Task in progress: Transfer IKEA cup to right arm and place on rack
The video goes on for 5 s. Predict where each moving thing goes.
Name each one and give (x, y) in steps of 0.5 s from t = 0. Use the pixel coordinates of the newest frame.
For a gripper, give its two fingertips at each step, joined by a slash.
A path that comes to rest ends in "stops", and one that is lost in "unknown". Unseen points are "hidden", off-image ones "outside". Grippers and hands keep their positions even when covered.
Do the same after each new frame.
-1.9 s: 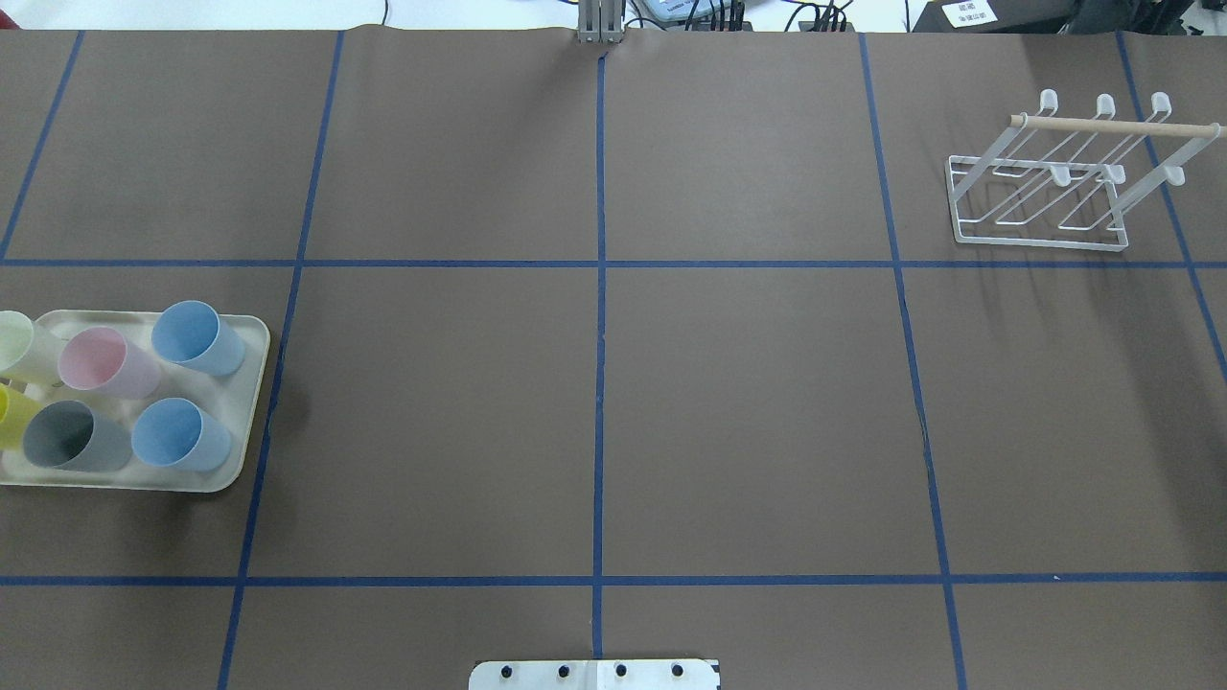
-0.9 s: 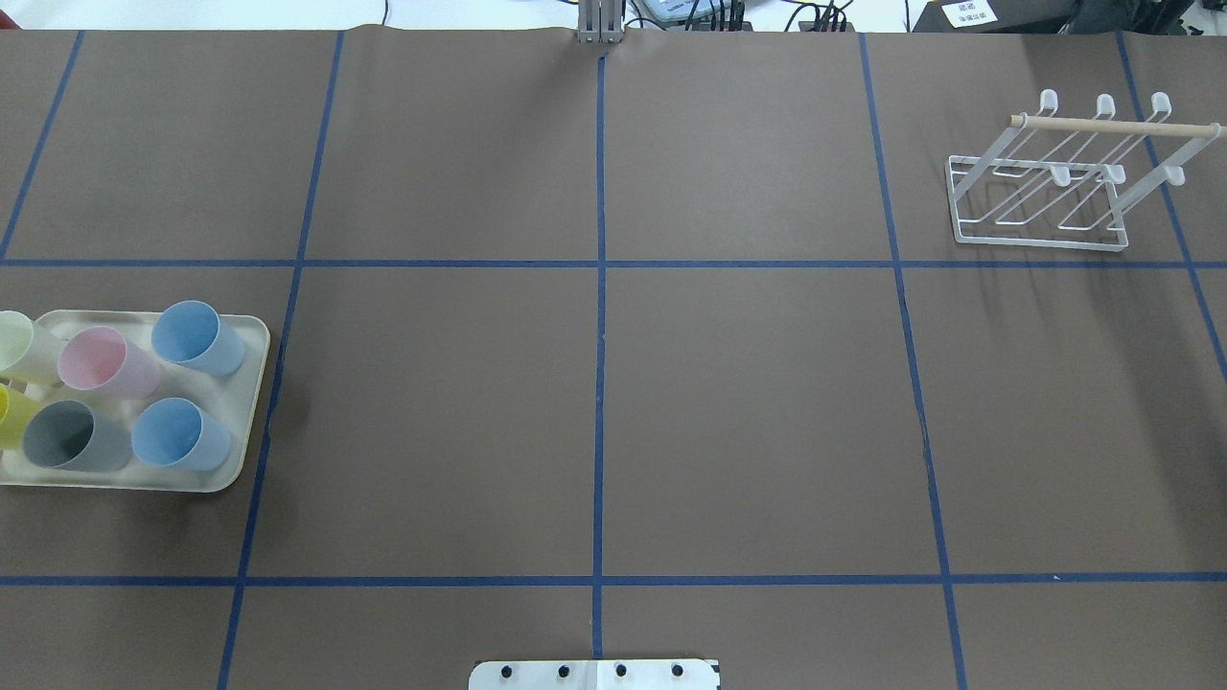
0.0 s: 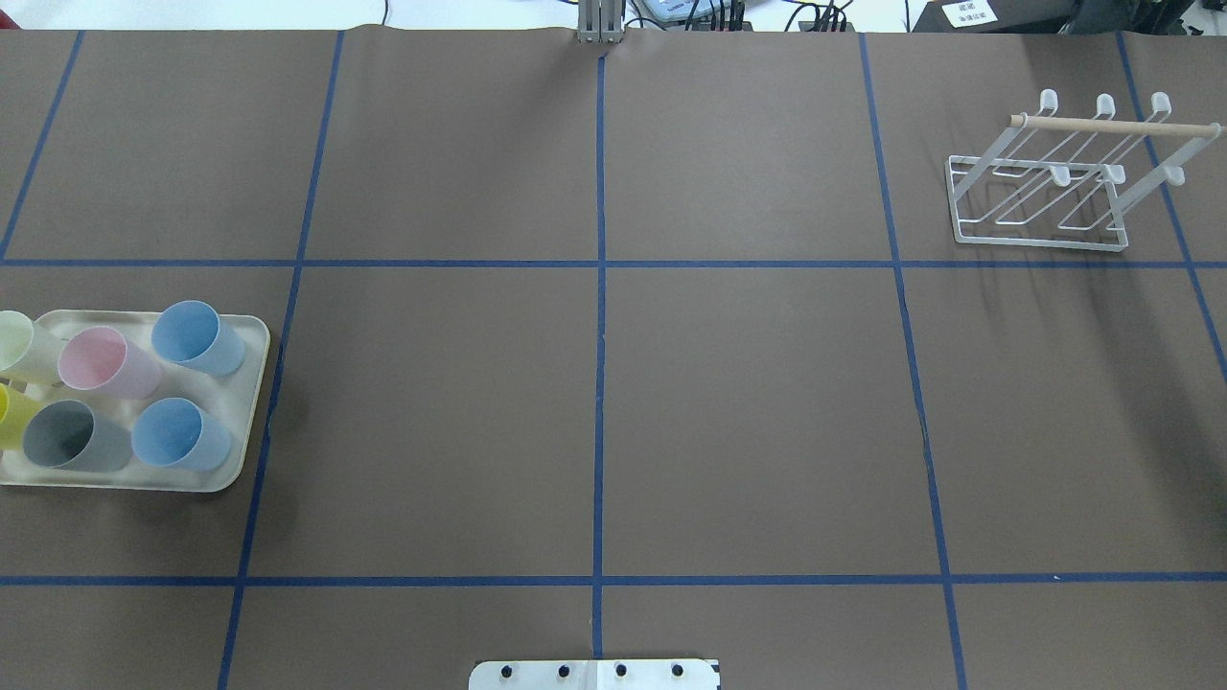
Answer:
robot's right gripper: outside outside outside outside outside (1223, 139)/outside (1143, 103)/(1214, 107) (1067, 94)/(1136, 94) (978, 94)/(1048, 92) (908, 108)/(983, 100) (879, 106)/(951, 103)

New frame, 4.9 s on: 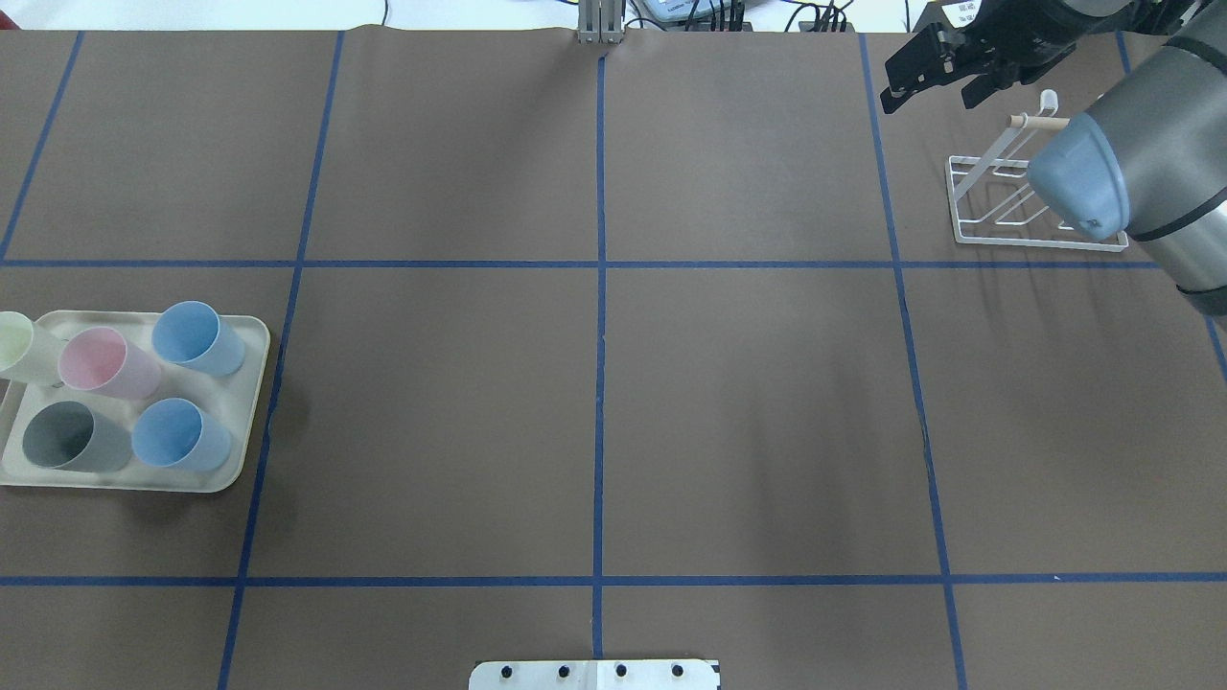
yellow cup: hidden hidden (121, 94) (193, 82) (296, 65) (396, 49) (480, 37) (512, 34) (535, 48) (560, 66) (587, 54)
robot's left gripper: outside outside (55, 123)/(57, 121) (161, 101)/(162, 99) (267, 94)/(268, 91) (401, 100)/(400, 98) (486, 89)/(485, 86) (513, 77)/(512, 74) (540, 99)/(539, 96) (562, 117)/(561, 114) (587, 107)/(586, 104)
robot's right gripper: (886, 108)/(959, 103) (842, 90)/(913, 98) (768, 60)/(836, 85) (718, 30)/(771, 83) outside/(722, 73) outside/(673, 64) outside/(647, 67) outside/(637, 79) stops

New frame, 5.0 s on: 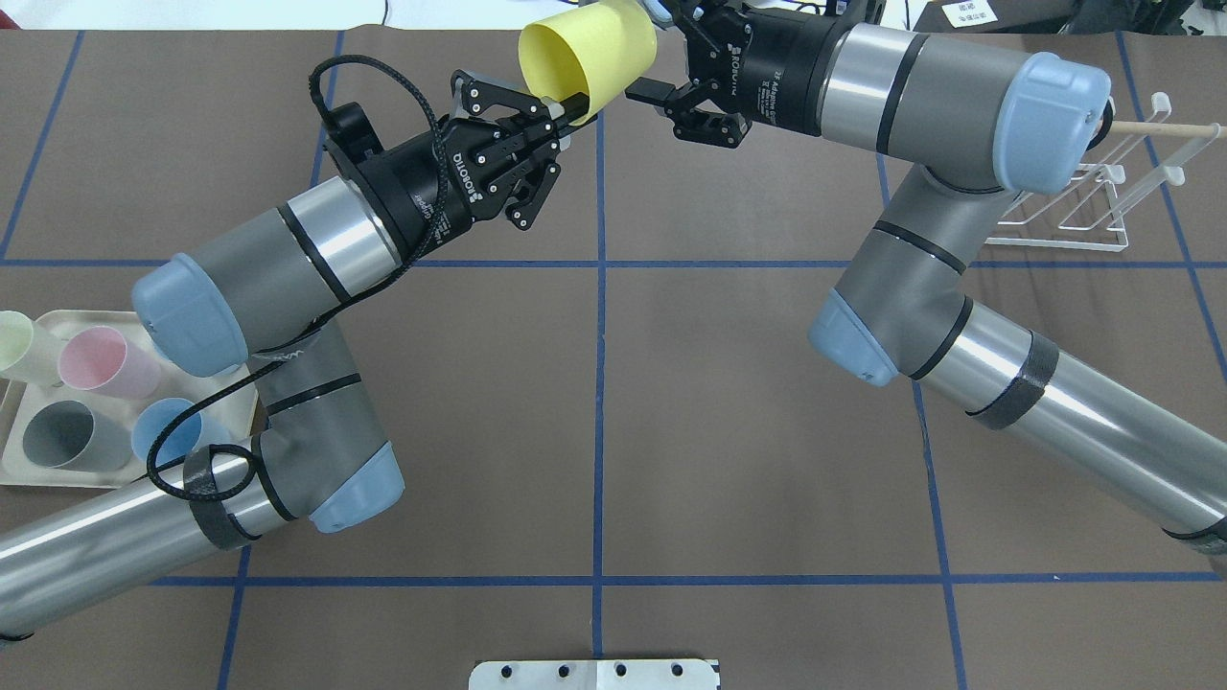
yellow cup: (589, 54) (599, 52) (606, 52) (612, 52) (626, 45) (694, 19) (822, 8) (1002, 6) (1129, 4) (1164, 19) (1189, 33)
robot's left gripper: (589, 106)/(588, 104) (603, 102)/(602, 99) (616, 97)/(615, 94) (614, 98)/(613, 93) (606, 123)/(593, 62) (592, 143)/(571, 49) (549, 162)/(542, 83) (504, 177)/(519, 109) (418, 205)/(465, 150) (328, 227)/(388, 184) (318, 232)/(379, 190)
robot's right gripper: outside/(629, 83) outside/(629, 84) outside/(629, 84) outside/(621, 74) outside/(634, 62) outside/(699, 21) outside outside outside outside outside

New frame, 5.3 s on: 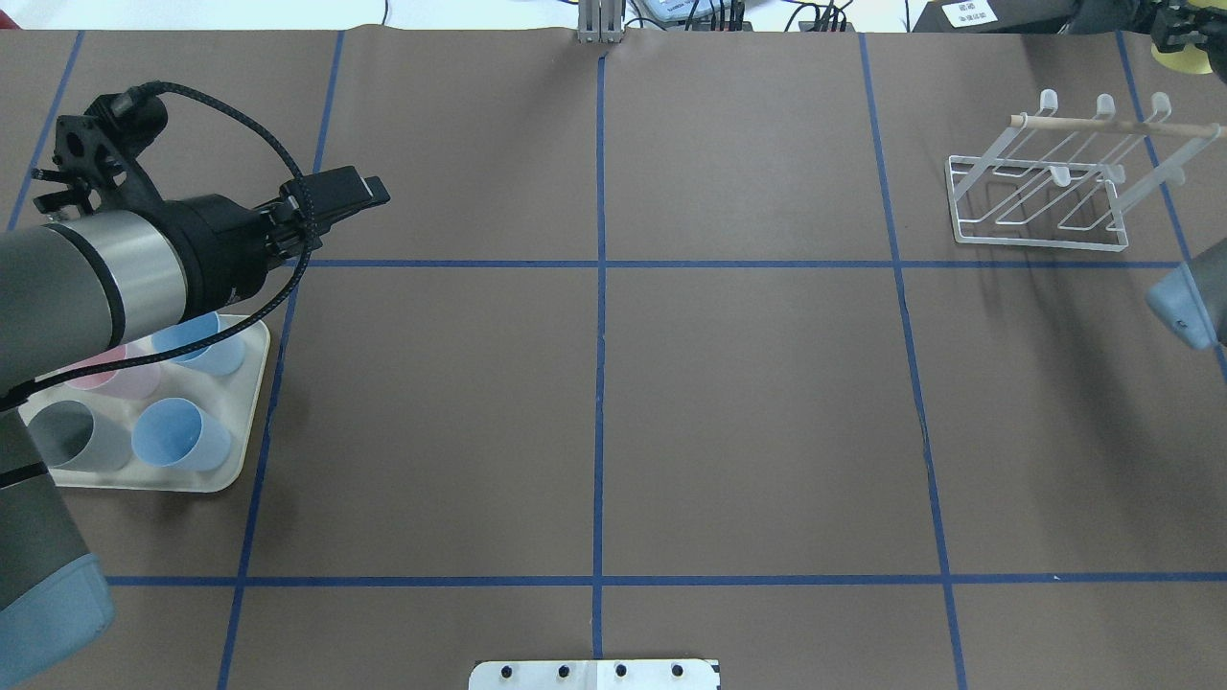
yellow cup: (1189, 38) (1180, 53) (1180, 71) (1177, 84) (1169, 89) (1155, 107) (1137, 126) stops
robot's left gripper: (318, 232)/(380, 191) (318, 233)/(380, 192) (320, 233)/(381, 192) (319, 234)/(380, 193) (320, 236)/(382, 196) (321, 238)/(382, 197) (321, 238)/(383, 197) (318, 236)/(380, 195) (207, 218)/(275, 186) outside/(55, 257) outside
robot's right gripper: (1174, 6)/outside (1156, 37)/(1222, 31) (1160, 60)/(1225, 54) (1142, 69)/(1206, 63) (1136, 78)/(1199, 71) (1134, 79)/(1199, 72) (1137, 71)/(1224, 61) outside outside outside outside/(967, 33)

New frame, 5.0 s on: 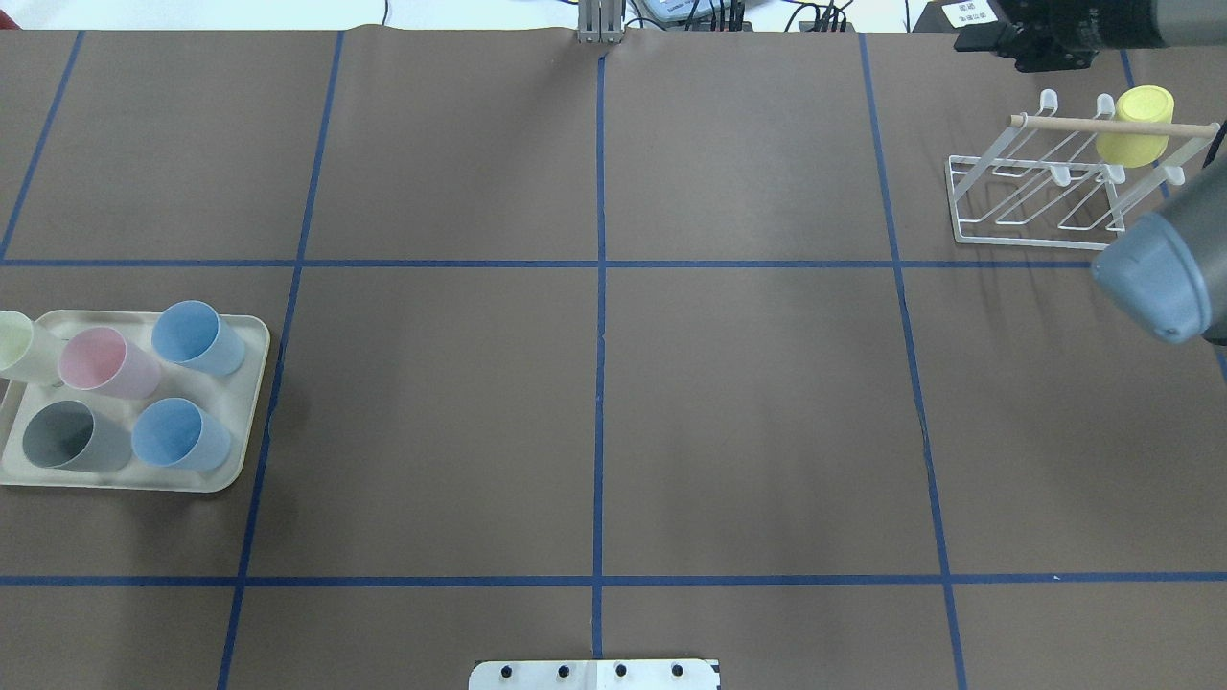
grey cup: (75, 437) (75, 437) (75, 437) (75, 437) (75, 437) (75, 437) (75, 439) (52, 437) (4, 422) hidden hidden
robot's left gripper: outside outside/(44, 399) outside/(53, 419) outside/(54, 429) outside/(61, 443) (0, 460)/(57, 448) (26, 453)/(61, 446) (26, 451)/(29, 450) outside outside outside
robot's right gripper: outside/(958, 36) outside/(865, 74) (786, 13)/(829, 89) (770, 15)/(813, 91) (758, 24)/(802, 98) (747, 33)/(792, 106) (747, 33)/(792, 106) (747, 33)/(792, 106) (745, 35)/(790, 108) (736, 45)/(782, 117) (716, 65)/(762, 136)

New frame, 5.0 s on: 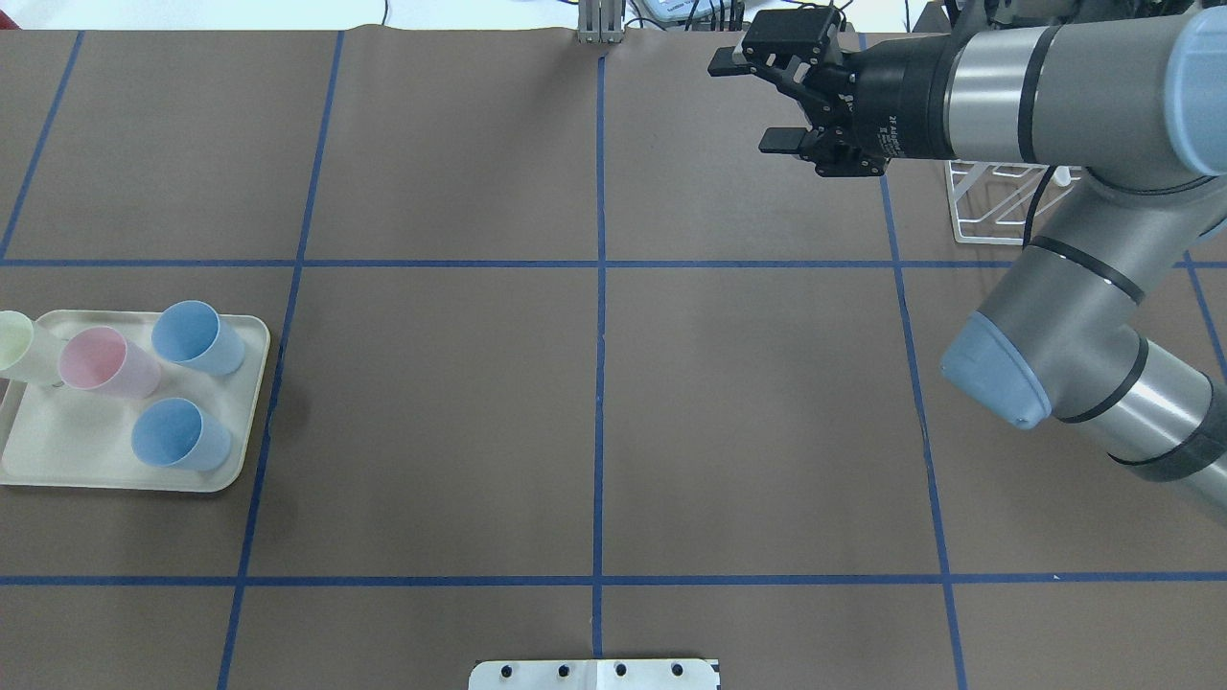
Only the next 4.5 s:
grey cup: hidden (35, 138) (80, 60) (144, 44) (204, 46) (289, 81) (353, 107) (399, 125) (446, 143) (468, 160)
robot's left gripper: outside outside (53, 95)/(54, 93) (157, 73)/(157, 69) (176, 77)/(175, 74) (283, 121)/(282, 117) (375, 166)/(373, 163) (429, 176)/(428, 172) (447, 189)/(446, 186) (468, 203)/(467, 200)
robot's right gripper: (714, 66)/(760, 137) (618, 96)/(666, 172) (522, 131)/(566, 212) (512, 132)/(551, 214) (515, 119)/(549, 206) (511, 100)/(539, 195) (518, 89)/(544, 184) (496, 94)/(526, 186) stops

